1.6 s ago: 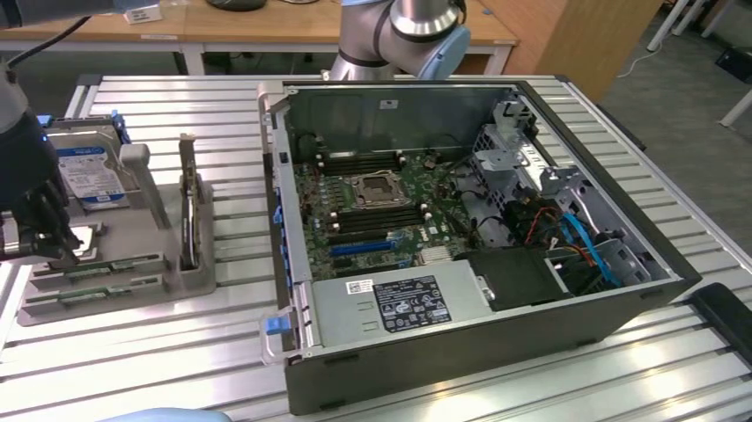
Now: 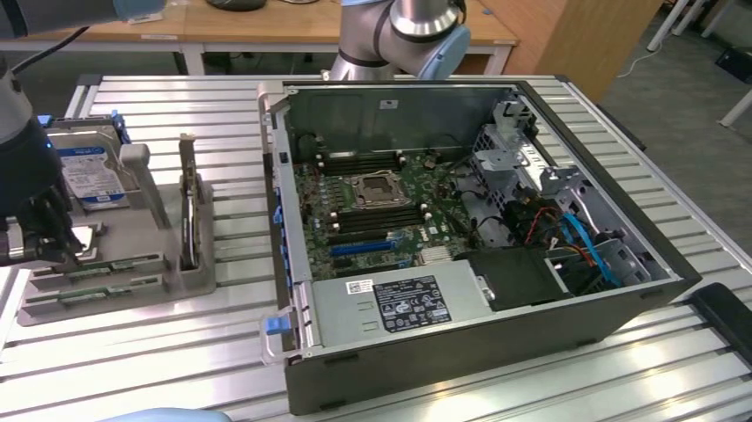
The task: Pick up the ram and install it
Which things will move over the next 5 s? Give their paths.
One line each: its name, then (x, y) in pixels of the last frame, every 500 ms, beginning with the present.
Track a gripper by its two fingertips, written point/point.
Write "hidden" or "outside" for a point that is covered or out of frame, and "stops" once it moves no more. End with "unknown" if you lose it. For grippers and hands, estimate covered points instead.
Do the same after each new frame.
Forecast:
gripper: (71, 255)/(69, 270) (74, 259)/(72, 273) (76, 262)/(75, 276) (79, 266)/(77, 281) (81, 271)/(79, 285) (82, 274)/(80, 289) (84, 278)/(83, 292) (87, 281)/(86, 295) stops

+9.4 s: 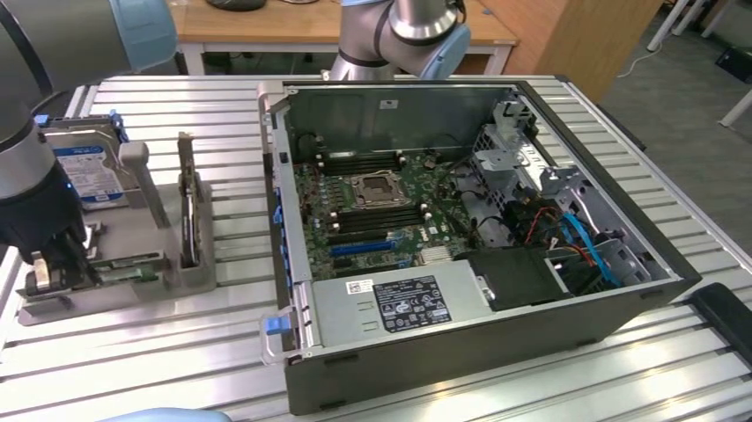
green RAM stick: (88, 281) (84, 274) (80, 269) (75, 264) (69, 256) (64, 250) (57, 241) (51, 233) (47, 227) (41, 219) (35, 210)
gripper: (87, 283)/(86, 286) (83, 277)/(83, 280) (79, 271)/(78, 274) (73, 265)/(73, 267) (68, 258)/(68, 260) (63, 252)/(63, 254) (56, 243)/(56, 246) (48, 233)/(48, 235) (44, 227)/(43, 229) (43, 225)/(42, 227) (39, 218)/(38, 221)

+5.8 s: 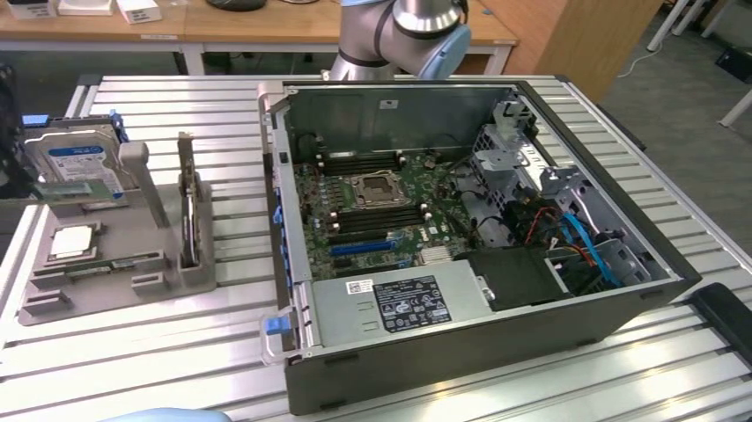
green RAM stick: (25, 196) (26, 190) (28, 183) (30, 177) (44, 173) (66, 169) (88, 165) (110, 160) (130, 156) (151, 153) (173, 149)
gripper: (20, 194)/(19, 197) (9, 180)/(7, 182) (5, 176)/(4, 178) (12, 175)/(11, 177) (34, 171)/(33, 173) (60, 167)/(59, 169) (85, 163)/(84, 165) (109, 159)/(108, 161) (129, 155)/(128, 157) (150, 150)/(149, 152) (172, 146)/(172, 148)

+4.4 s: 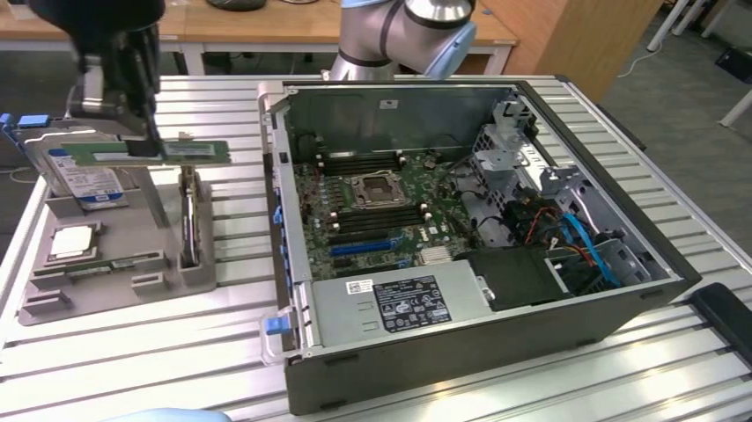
green RAM stick: (147, 154) (169, 150) (191, 146) (214, 143) (234, 141) (248, 139) (254, 137) (263, 137) (274, 136) (286, 136) (304, 135)
gripper: (145, 151)/(145, 153) (168, 147)/(167, 149) (190, 143)/(189, 145) (212, 141)/(212, 143) (234, 138)/(234, 140) (248, 136)/(248, 138) (253, 135)/(253, 137) (256, 134)/(256, 136) (269, 134)/(269, 136) (284, 133)/(284, 135) (301, 132)/(301, 134)

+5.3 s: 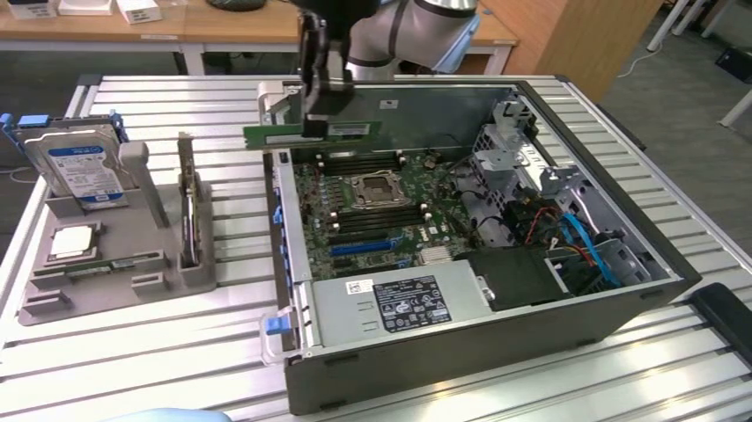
green RAM stick: (314, 135) (330, 134) (346, 133) (362, 132) (377, 132) (390, 132) (395, 127) (396, 120) (397, 114) (401, 111) (403, 110)
gripper: (311, 132)/(312, 134) (328, 131)/(328, 133) (344, 130)/(344, 132) (360, 129)/(360, 131) (375, 129)/(376, 130) (392, 128)/(393, 129) (394, 124)/(395, 125) (395, 116)/(395, 118) (396, 110)/(396, 111) (401, 107)/(401, 108) (402, 105)/(403, 106)

